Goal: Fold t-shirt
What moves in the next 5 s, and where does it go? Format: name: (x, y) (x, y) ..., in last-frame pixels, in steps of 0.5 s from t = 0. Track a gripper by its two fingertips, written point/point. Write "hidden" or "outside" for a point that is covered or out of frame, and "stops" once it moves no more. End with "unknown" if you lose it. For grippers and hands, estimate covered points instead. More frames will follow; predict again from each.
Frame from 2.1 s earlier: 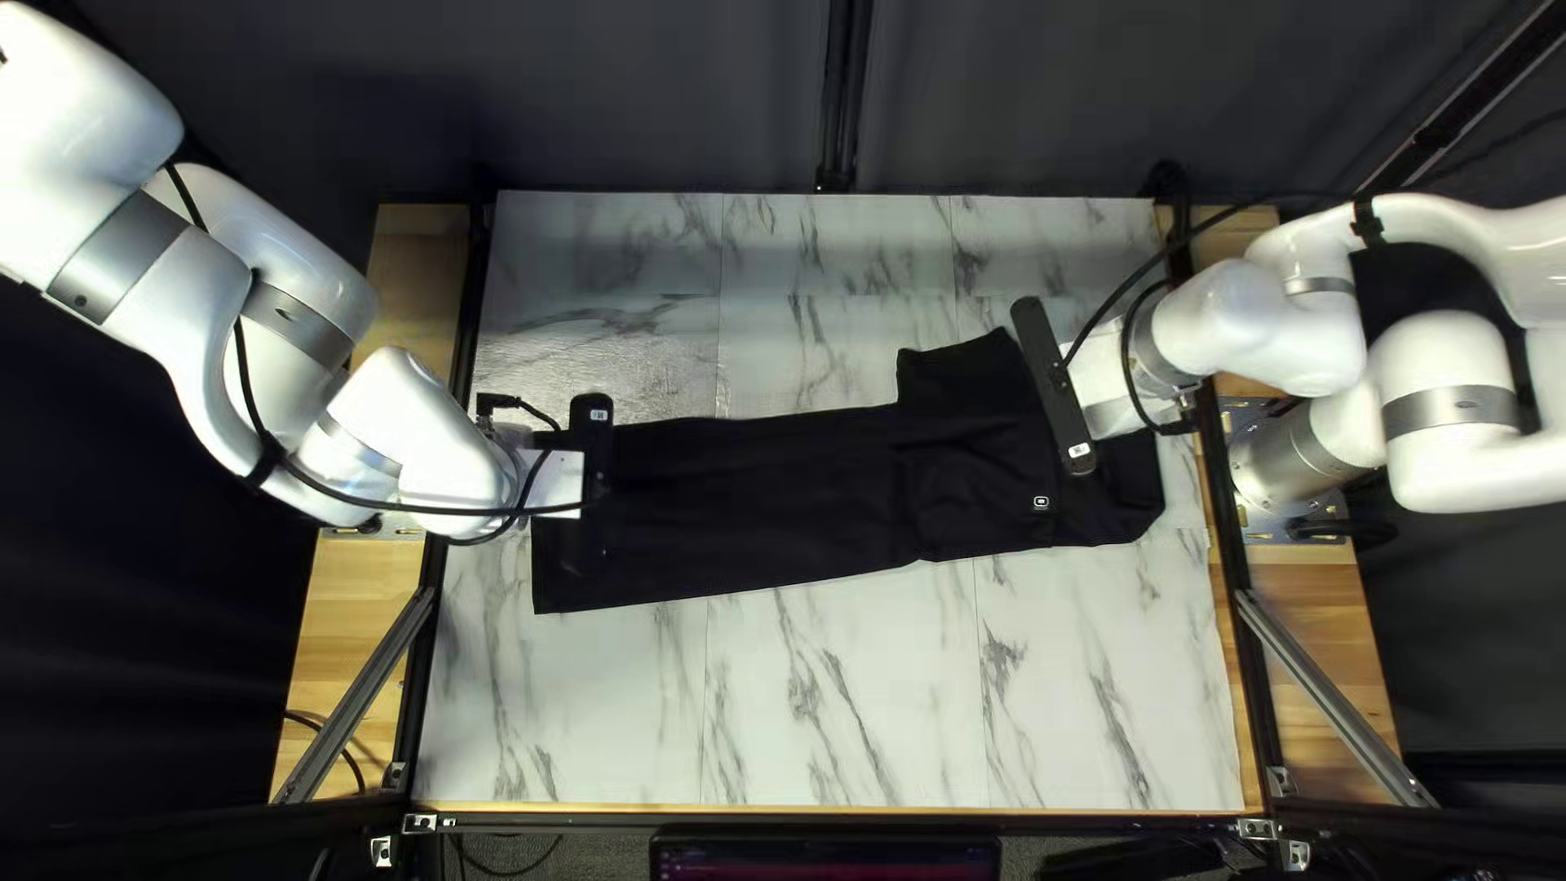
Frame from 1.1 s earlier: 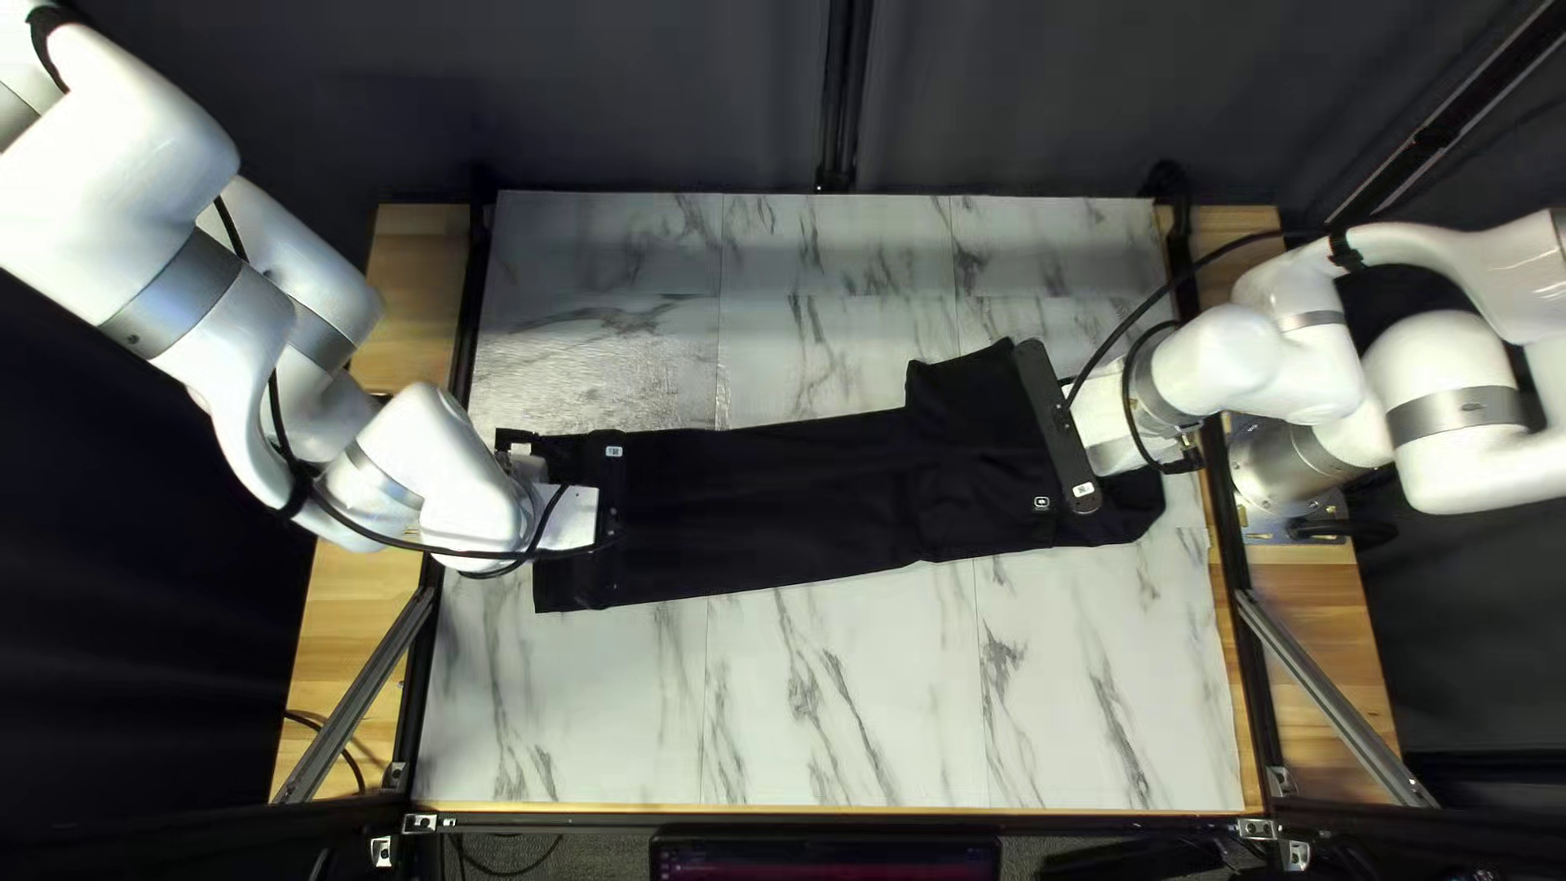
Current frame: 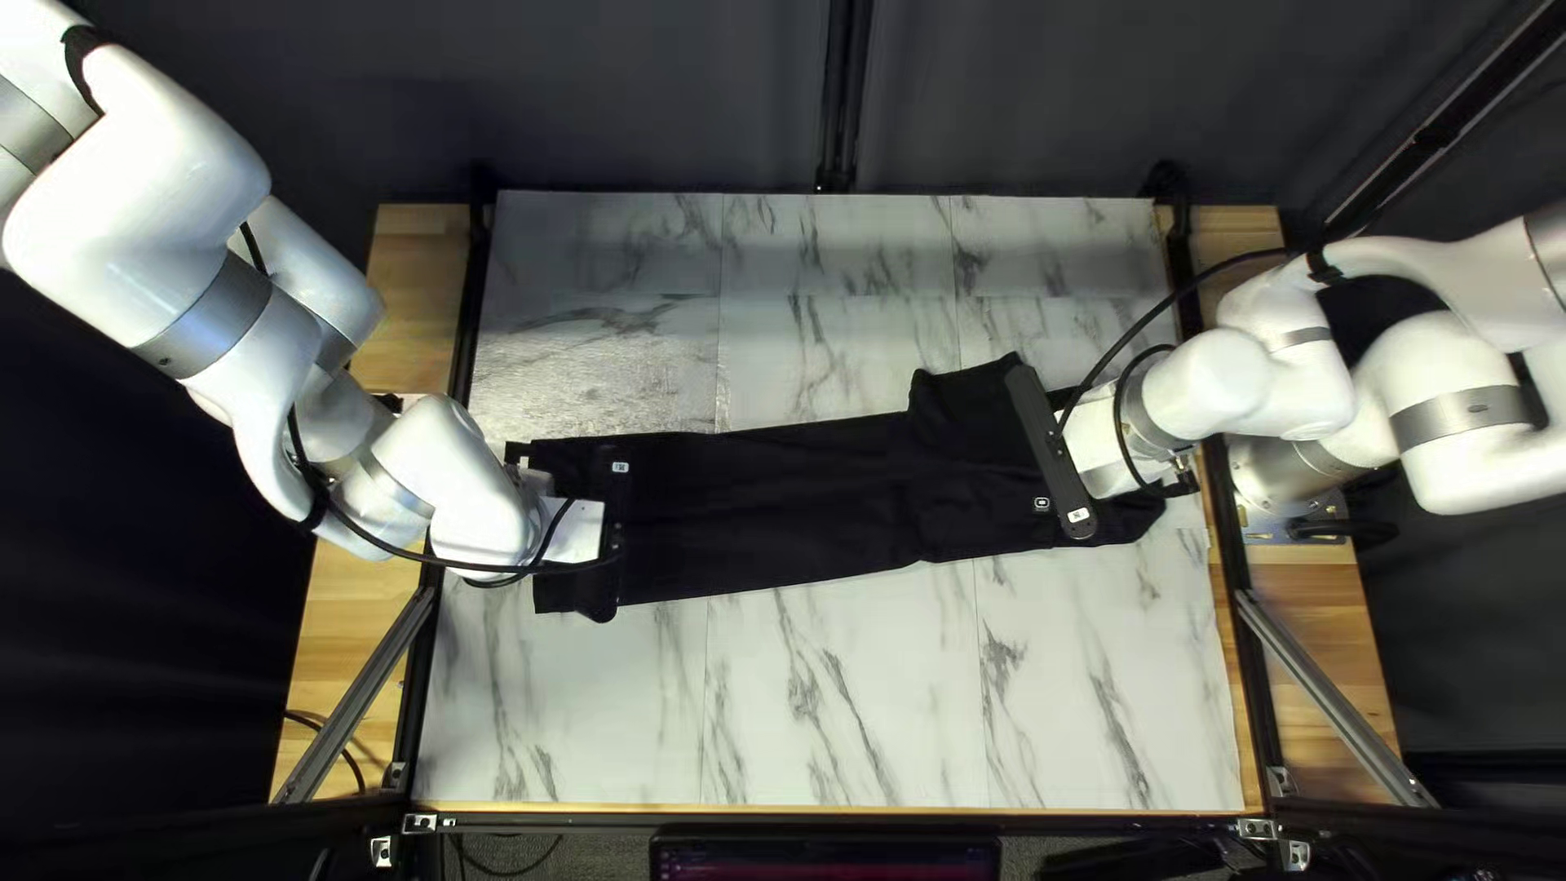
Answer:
left gripper: (578, 546)/(578, 565) (578, 533)/(575, 577) (585, 514)/(582, 563) (627, 486)/(622, 537) (619, 519)/(614, 568) (599, 521)/(594, 570) (545, 438)/(539, 490) (470, 330)/(462, 386) (422, 284)/(413, 343) stops
right gripper: (1089, 489)/(1096, 507) (1084, 476)/(1101, 515) (1081, 445)/(1099, 487) (1042, 398)/(1059, 440) (998, 414)/(1020, 453) (998, 422)/(1020, 459) (999, 423)/(1021, 460) (998, 430)/(1014, 456) (1004, 430)/(1011, 443) (1006, 410)/(1011, 420) (977, 420)/(982, 429)

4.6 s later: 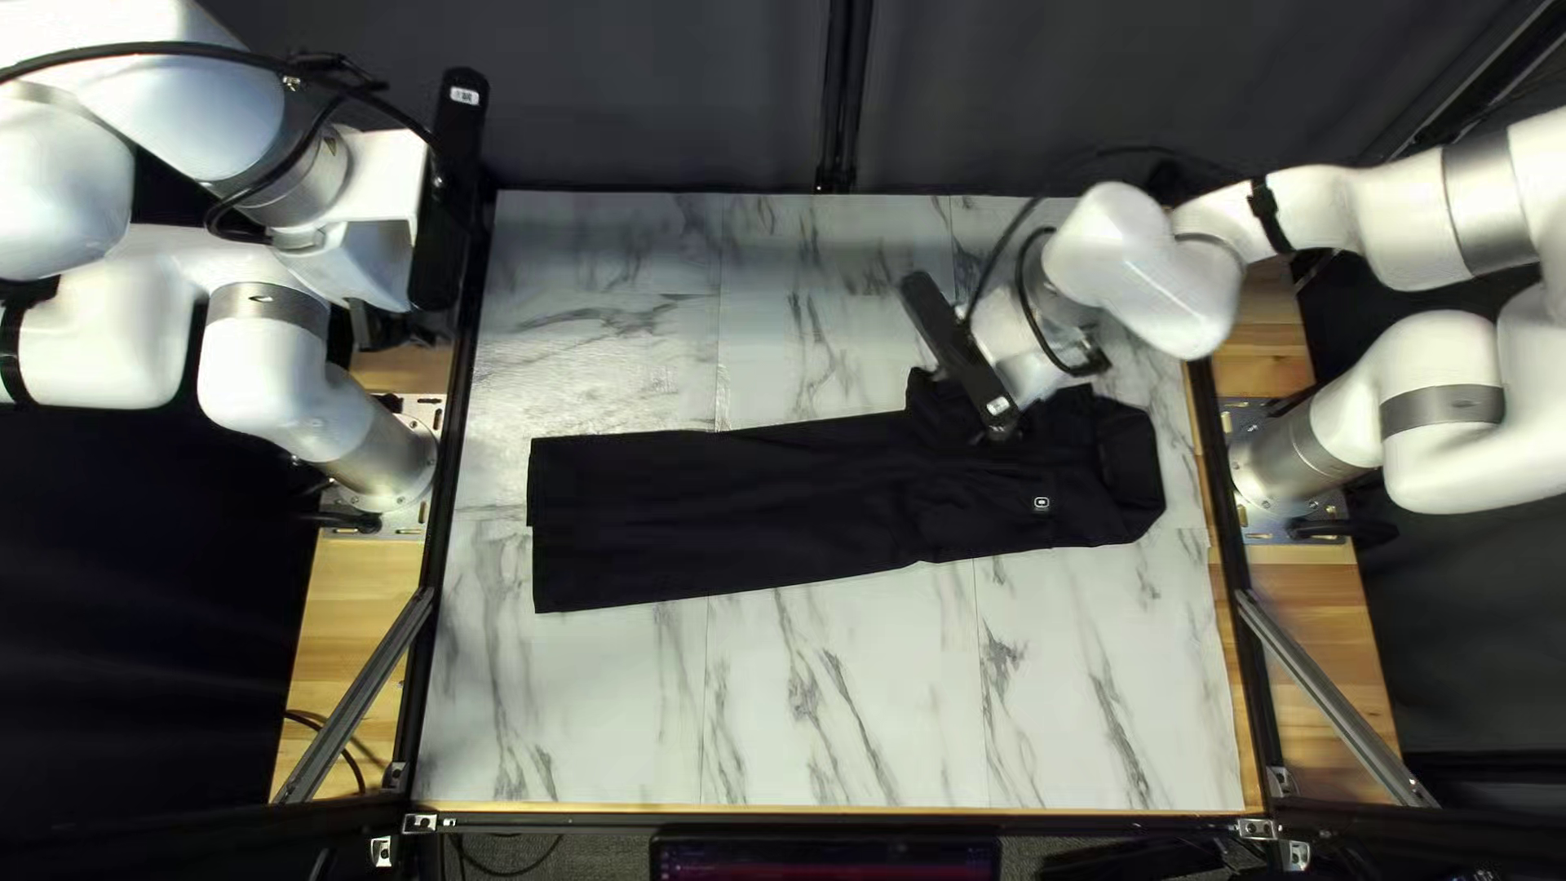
right gripper: (1006, 404)/(1011, 414) (970, 425)/(974, 433) (939, 442)/(944, 449) (931, 448)/(935, 456) (929, 482)/(934, 490) (928, 522)/(932, 529) (932, 503)/(937, 510) (941, 497)/(946, 504) (970, 502)/(975, 509) (1010, 493)/(1015, 501) (1055, 465)/(1060, 472)

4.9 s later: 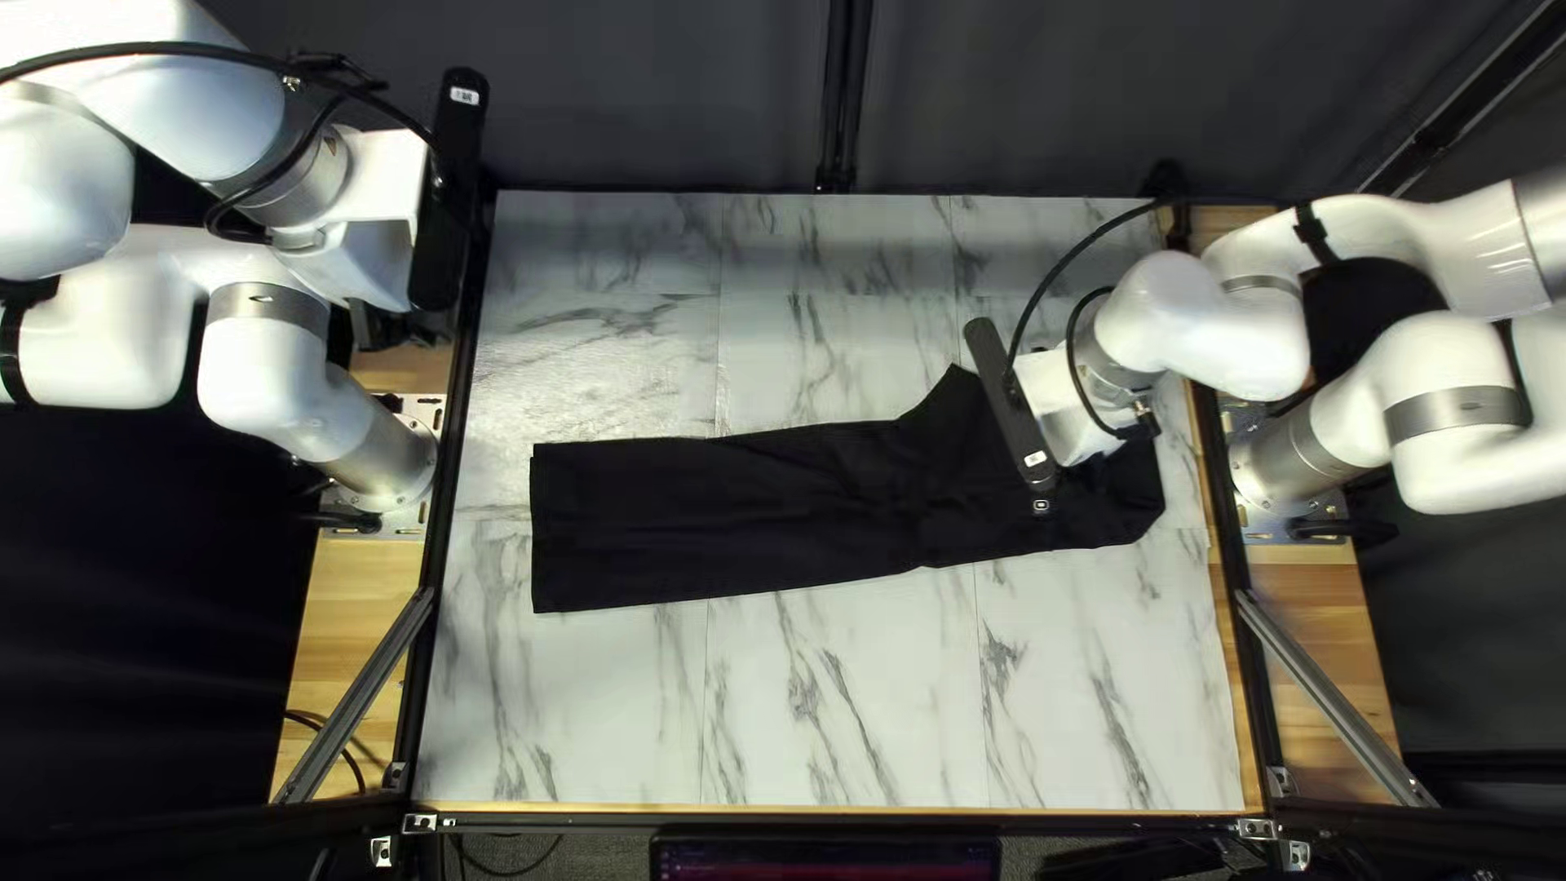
right gripper: (1055, 463)/(1060, 470) (1055, 472)/(1060, 478) (1055, 482)/(1061, 486) (1054, 491)/(1062, 493) (1052, 499)/(1060, 502) (1062, 505)/(1070, 508) (1071, 511)/(1078, 513) (1071, 510)/(1079, 513) (1066, 506)/(1073, 508) (1071, 519)/(1078, 522) (1076, 532)/(1084, 535)

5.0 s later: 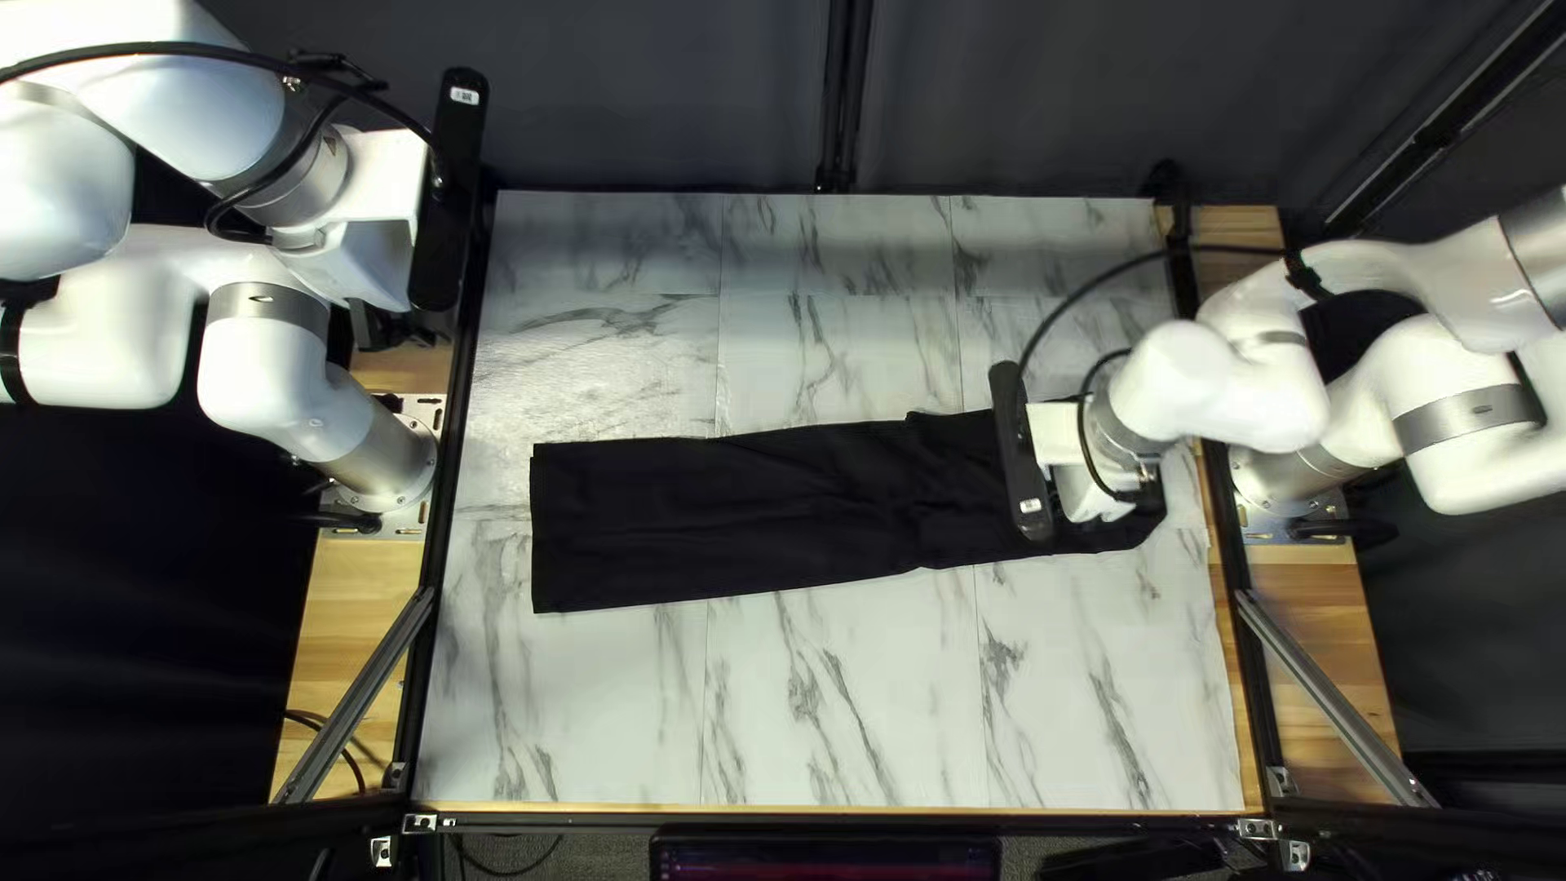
right gripper: (1077, 534)/(1084, 536) (1048, 524)/(1055, 527) (1020, 515)/(1027, 518) (997, 512)/(1004, 515) (979, 514)/(986, 516) (975, 533)/(983, 536) (996, 522)/(1003, 524) (1016, 507)/(1023, 510) (1018, 509)/(1025, 511) (1027, 525)/(1035, 528) (1023, 553)/(1030, 556)

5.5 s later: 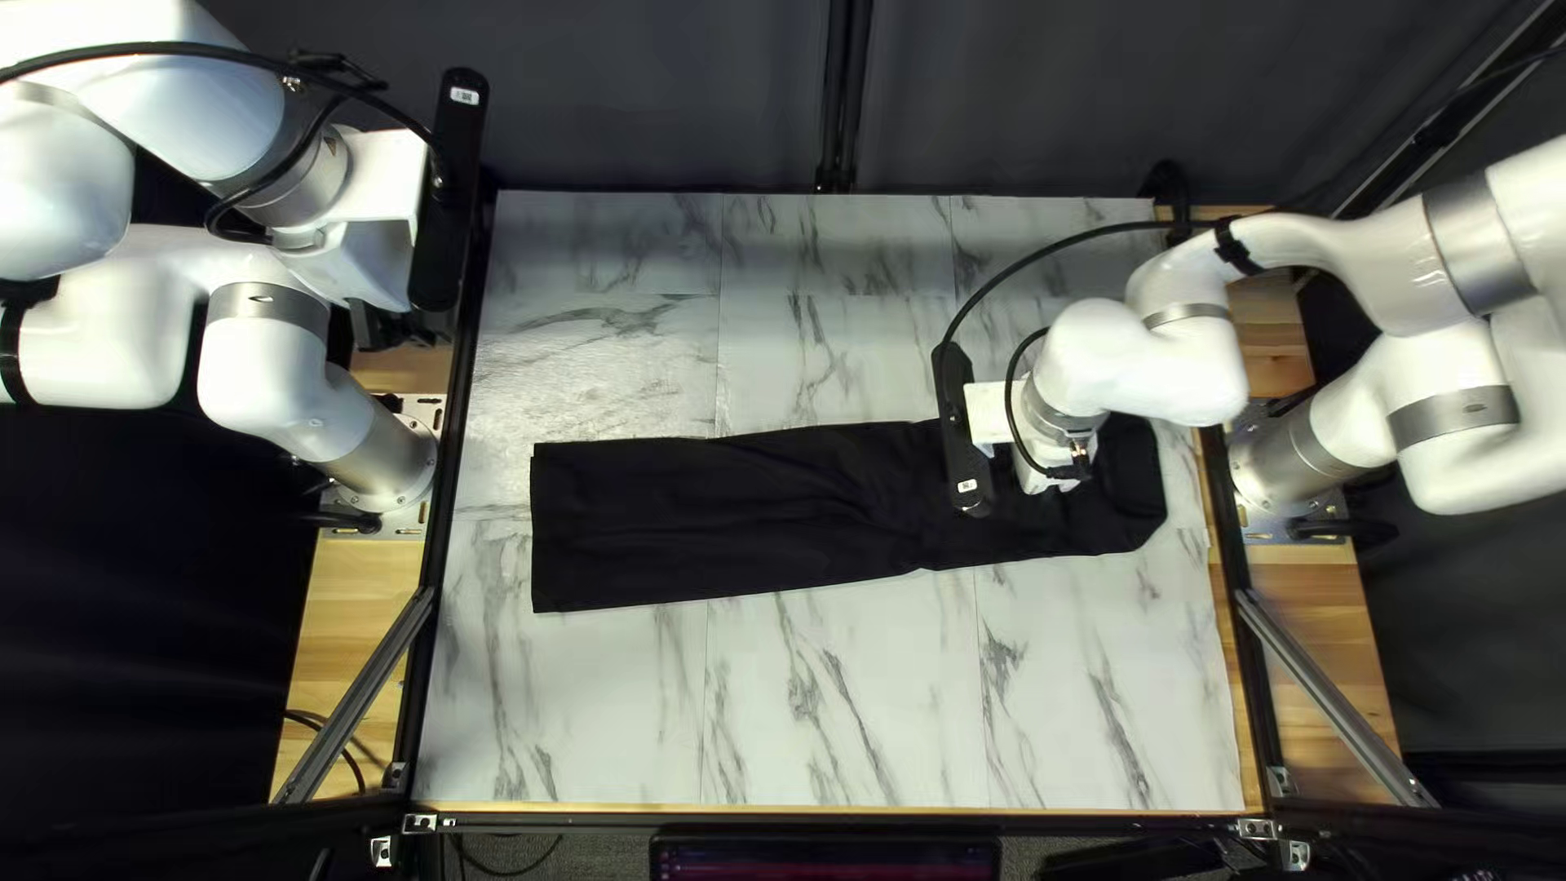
right gripper: (1033, 514)/(1040, 516) (999, 496)/(1007, 498) (972, 485)/(980, 487) (964, 498)/(971, 501) (955, 497)/(962, 500) (975, 490)/(982, 492) (1027, 502)/(1034, 505) (1075, 514)/(1083, 516) (1046, 507)/(1052, 512) (1032, 503)/(1037, 510) (1056, 506)/(1063, 511)

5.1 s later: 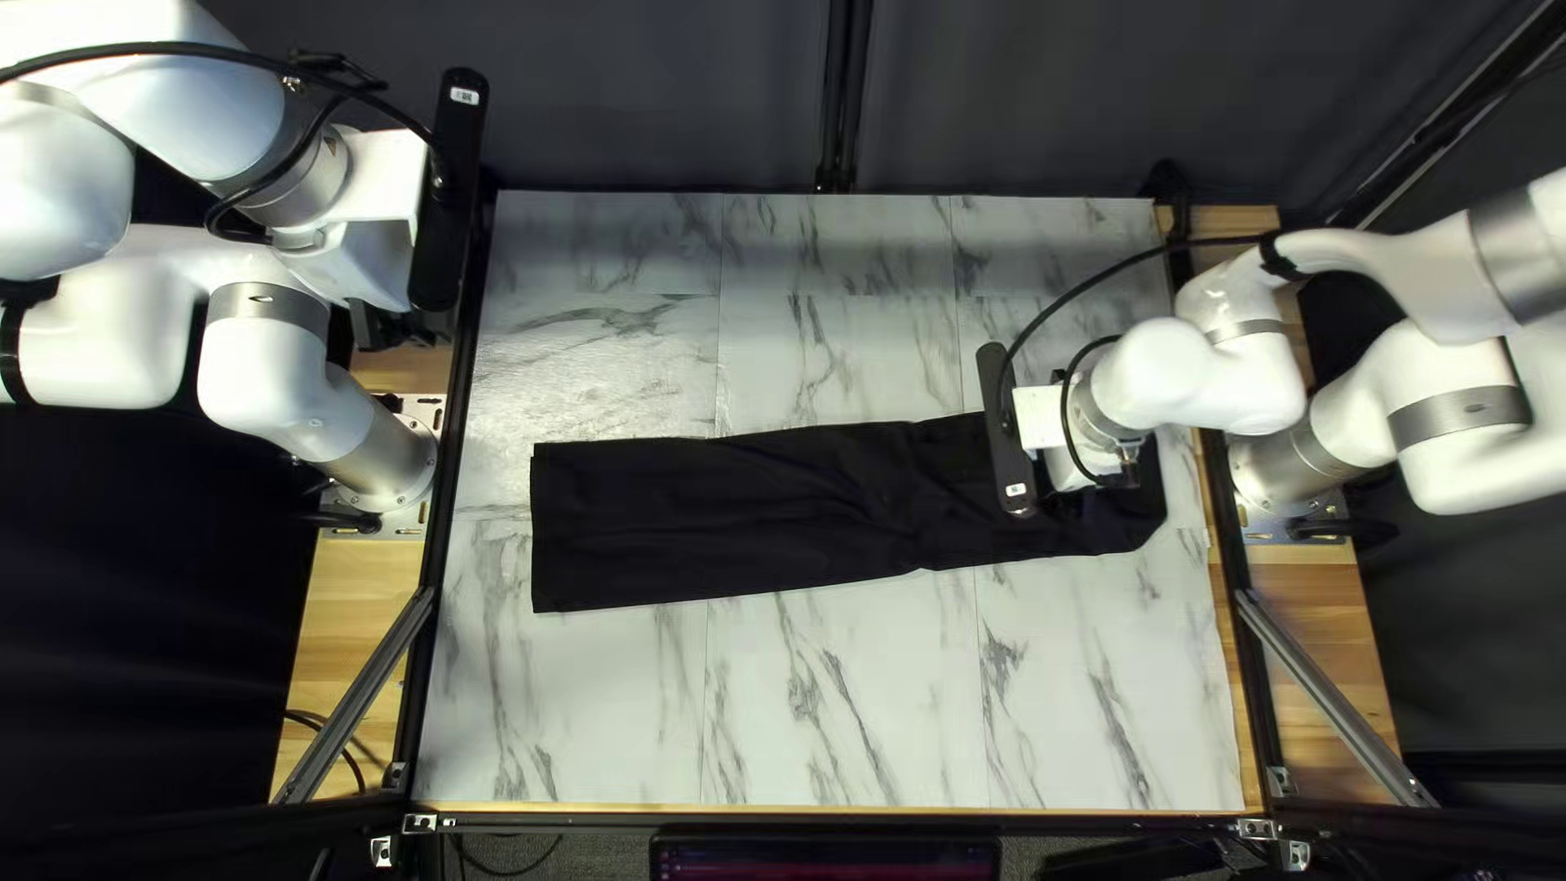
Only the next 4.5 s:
right gripper: (1060, 507)/(1067, 512) (1023, 501)/(1030, 506) (1010, 510)/(1015, 517) (1030, 511)/(1035, 518) (1046, 509)/(1051, 516) (1061, 506)/(1066, 514) (1038, 505)/(1043, 512) (1015, 503)/(1020, 510) (1004, 494)/(1009, 501) (1096, 455)/(1101, 465)

